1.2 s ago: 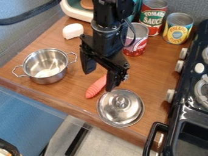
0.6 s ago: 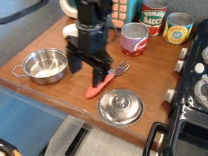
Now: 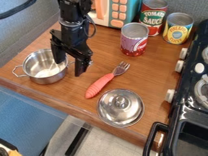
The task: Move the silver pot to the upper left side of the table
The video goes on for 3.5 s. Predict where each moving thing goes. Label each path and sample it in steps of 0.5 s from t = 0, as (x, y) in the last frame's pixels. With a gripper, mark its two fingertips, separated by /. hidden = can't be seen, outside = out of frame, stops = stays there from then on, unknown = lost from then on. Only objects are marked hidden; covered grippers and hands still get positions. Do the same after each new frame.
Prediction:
silver pot: (45, 66) (45, 66) (45, 67) (48, 64) (66, 44) (77, 38) (85, 41) (90, 44)
black robot gripper: (60, 63)/(78, 76) (56, 67)/(72, 79) (56, 73)/(62, 78) (59, 68)/(63, 72) (77, 46)/(81, 50) (87, 37)/(92, 41) (90, 35)/(100, 41) (94, 34)/(106, 41)

